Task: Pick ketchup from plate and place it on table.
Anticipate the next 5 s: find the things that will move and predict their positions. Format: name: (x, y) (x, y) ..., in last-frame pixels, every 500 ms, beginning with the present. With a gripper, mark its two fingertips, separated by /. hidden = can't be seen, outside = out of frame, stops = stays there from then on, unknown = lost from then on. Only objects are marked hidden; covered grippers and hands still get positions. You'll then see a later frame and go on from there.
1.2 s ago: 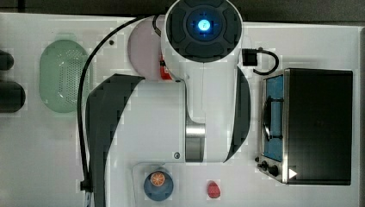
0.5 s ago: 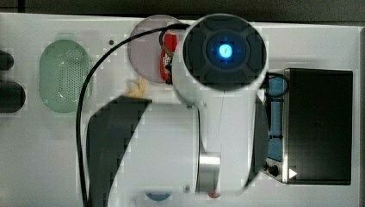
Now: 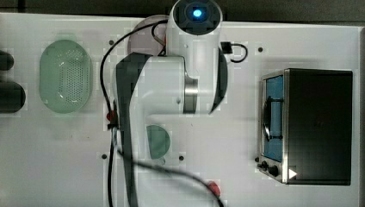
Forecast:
gripper: (195, 87)/(169, 70) (188, 76)/(163, 71) (184, 63)/(160, 61) (181, 59)/(159, 58) (179, 57)/(163, 56) (178, 54)/(163, 54) (182, 61)/(166, 60) (203, 47)/(181, 44) (218, 91)/(197, 87) (208, 118)/(191, 115) (206, 126)/(185, 121)

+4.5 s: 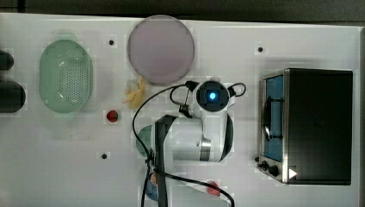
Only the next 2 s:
gripper: (209, 117)/(192, 114) (205, 126)/(185, 121) (210, 108)/(186, 100) (217, 78)/(192, 60) (212, 65)/(183, 39)

